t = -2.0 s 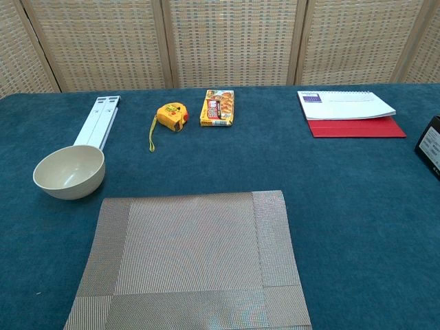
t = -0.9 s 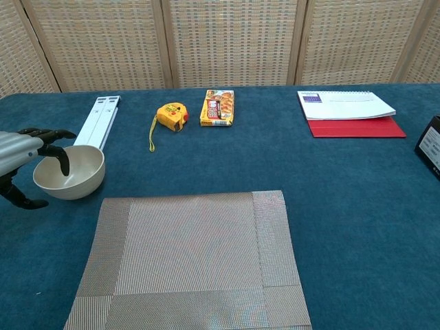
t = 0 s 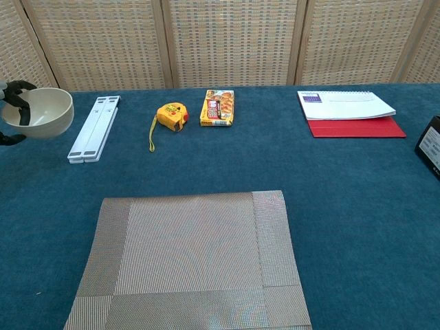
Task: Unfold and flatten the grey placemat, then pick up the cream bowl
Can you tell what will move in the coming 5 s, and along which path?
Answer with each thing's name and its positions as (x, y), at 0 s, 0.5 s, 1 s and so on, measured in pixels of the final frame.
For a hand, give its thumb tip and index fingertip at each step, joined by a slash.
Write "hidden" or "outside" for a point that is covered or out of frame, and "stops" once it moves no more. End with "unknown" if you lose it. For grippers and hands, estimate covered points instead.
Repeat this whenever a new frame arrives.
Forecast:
cream bowl: (38, 113) (26, 126) (14, 139) (19, 140) stops
left robot hand: (25, 137)/(24, 125) (13, 146)/(12, 134) (8, 146)/(11, 96) (10, 143)/(38, 94) (53, 260)/(89, 227) (41, 314)/(84, 281) (46, 328)/(90, 299) (60, 329)/(100, 306) (71, 322)/(102, 307) (76, 313)/(89, 312) (92, 282)/(98, 285)

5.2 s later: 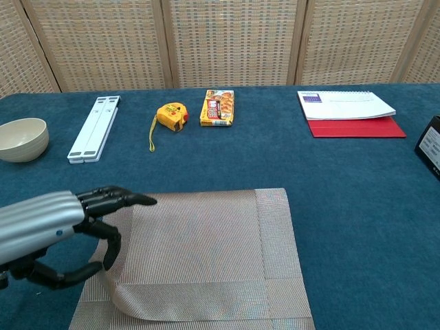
grey woven placemat: (196, 254) (195, 230) (197, 209) (194, 208) stops
left robot hand: (100, 265)/(107, 268) (140, 127)/(144, 124) (137, 102)/(141, 87) (117, 101)/(115, 57) (101, 80)/(89, 16) outside outside outside outside outside outside
right robot hand: outside outside outside outside outside outside (414, 295)/(320, 235) (363, 312)/(266, 266) (329, 329)/(231, 288) (317, 327)/(223, 283) (302, 320)/(211, 274)

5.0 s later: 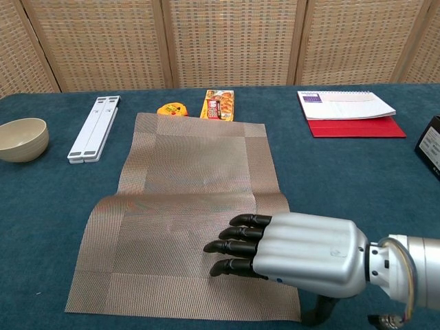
grey woven placemat: (192, 206) (191, 203) (189, 203) (198, 209) (232, 212) (269, 205) (267, 199) stops
left robot hand: outside outside outside outside outside outside outside (36, 184)/(84, 106) (93, 227)/(155, 163) (107, 245)/(170, 183) (118, 243)/(179, 184)
right robot hand: (302, 320)/(211, 274) (289, 306)/(208, 267) (277, 285)/(237, 268) (292, 266)/(279, 265) (338, 223)/(331, 226) (370, 160)/(362, 161) (373, 127)/(339, 106) (406, 119)/(334, 67) outside outside outside

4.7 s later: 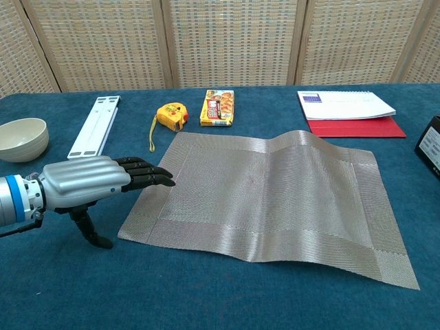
grey woven placemat: (267, 199) (267, 199) (268, 199) (268, 199) (268, 199) (265, 201) (241, 217) (219, 232) (212, 234) stops
left robot hand: (112, 246)/(174, 184) (122, 240)/(183, 184) (133, 233)/(189, 182) (140, 218)/(183, 189) (144, 215)/(155, 208) (135, 223)/(148, 214) (100, 263)/(115, 252) (63, 295)/(83, 283) (54, 292)/(73, 280) (34, 246)/(91, 178) (2, 161)/(39, 84)

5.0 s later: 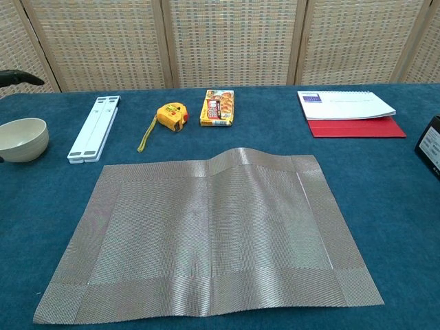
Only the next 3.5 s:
cream bowl: (19, 140) (19, 140) (20, 139) (20, 126) (56, 116) (146, 160) (190, 195) (190, 204)
left robot hand: (2, 161)/(39, 84) (1, 161)/(19, 114) (10, 157)/(15, 139) (12, 148)/(7, 137) (42, 141)/(37, 129) (119, 182)/(119, 172) (156, 216)/(173, 198) (140, 229)/(215, 173)

